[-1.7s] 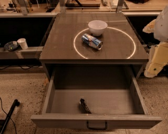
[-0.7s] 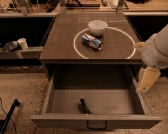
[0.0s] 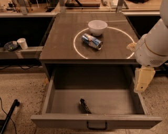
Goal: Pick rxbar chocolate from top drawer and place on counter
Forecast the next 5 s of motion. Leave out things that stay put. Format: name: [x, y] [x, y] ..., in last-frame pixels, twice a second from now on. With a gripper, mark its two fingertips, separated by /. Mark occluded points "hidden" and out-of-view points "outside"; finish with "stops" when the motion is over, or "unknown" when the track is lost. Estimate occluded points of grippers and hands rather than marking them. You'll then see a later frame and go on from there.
robot gripper with yellow fingers: [127, 47]/[137, 92] [119, 51]/[135, 93] [112, 54]/[134, 95] [105, 59]/[133, 95] [97, 67]/[132, 93] [90, 74]/[131, 91] [88, 77]/[130, 91] [85, 84]/[127, 93] [82, 87]/[124, 93] [80, 89]/[121, 92] [76, 97]/[113, 93]

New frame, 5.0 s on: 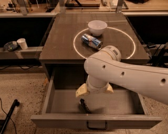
black rxbar chocolate bar: [86, 107] [86, 107] [86, 107] [87, 107] [91, 107] [91, 107] [91, 107] [91, 107] [91, 107] [91, 107] [89, 107]
robot gripper with yellow fingers: [76, 97]/[113, 93] [76, 103]/[110, 95] [77, 106]/[109, 96] [79, 107]/[106, 98] [84, 107]/[99, 102] [87, 107]/[98, 103] [80, 107]/[103, 101] [76, 107]/[107, 100] [77, 108]/[105, 101] [78, 109]/[103, 103] [79, 109]/[99, 105]

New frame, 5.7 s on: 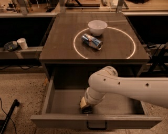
black rxbar chocolate bar: [86, 107] [88, 106] [92, 102] [98, 89] [103, 76] [105, 71] [110, 65] [115, 56] [119, 52] [121, 50] [122, 50]
robot gripper with yellow fingers: [82, 109]/[93, 106] [84, 106]/[94, 104] [87, 100]/[98, 98] [93, 87]/[104, 86] [97, 74]/[109, 74] [100, 69]/[112, 69] [105, 63]/[117, 63] [111, 54]/[122, 55] [114, 49]/[126, 50] [116, 47]/[128, 48] [117, 47]/[129, 48]

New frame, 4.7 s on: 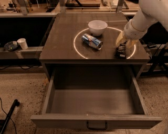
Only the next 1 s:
robot gripper with yellow fingers: [117, 47]/[128, 48] [114, 46]/[132, 49] [106, 41]/[140, 49]

